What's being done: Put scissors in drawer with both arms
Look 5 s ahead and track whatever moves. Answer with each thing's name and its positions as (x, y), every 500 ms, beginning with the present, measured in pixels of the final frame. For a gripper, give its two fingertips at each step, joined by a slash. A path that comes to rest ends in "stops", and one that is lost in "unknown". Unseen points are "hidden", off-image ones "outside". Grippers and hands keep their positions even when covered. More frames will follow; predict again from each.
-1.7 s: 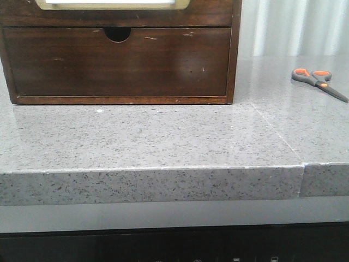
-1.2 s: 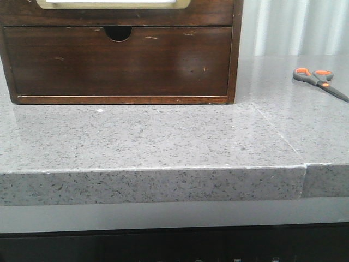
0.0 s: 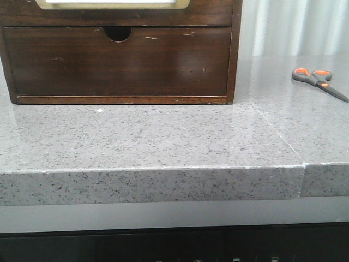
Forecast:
wooden drawer with white handle: (116, 13) (116, 13) (116, 13) (116, 13) (116, 13) (116, 13) (116, 13) (120, 15) (125, 19) (130, 22) (131, 22)
left gripper: outside outside outside outside (61, 45)/(59, 42) (70, 25)/(67, 21) (73, 13)/(68, 3) (56, 23)/(52, 12) (36, 37)/(31, 26) (15, 51)/(11, 40) outside

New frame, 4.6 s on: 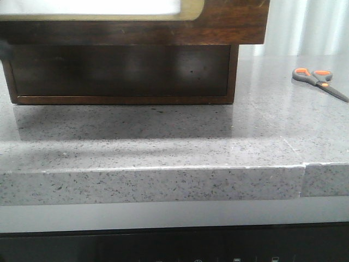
grey and orange scissors: (318, 83) (318, 83) (318, 83) (318, 83) (318, 83) (318, 83) (318, 83) (318, 83) (318, 78) (325, 30) hidden
right gripper: outside outside outside outside outside outside (317, 79)/(346, 77) (312, 89)/(339, 88) (325, 86)/(333, 86) (335, 39)/(345, 41) outside

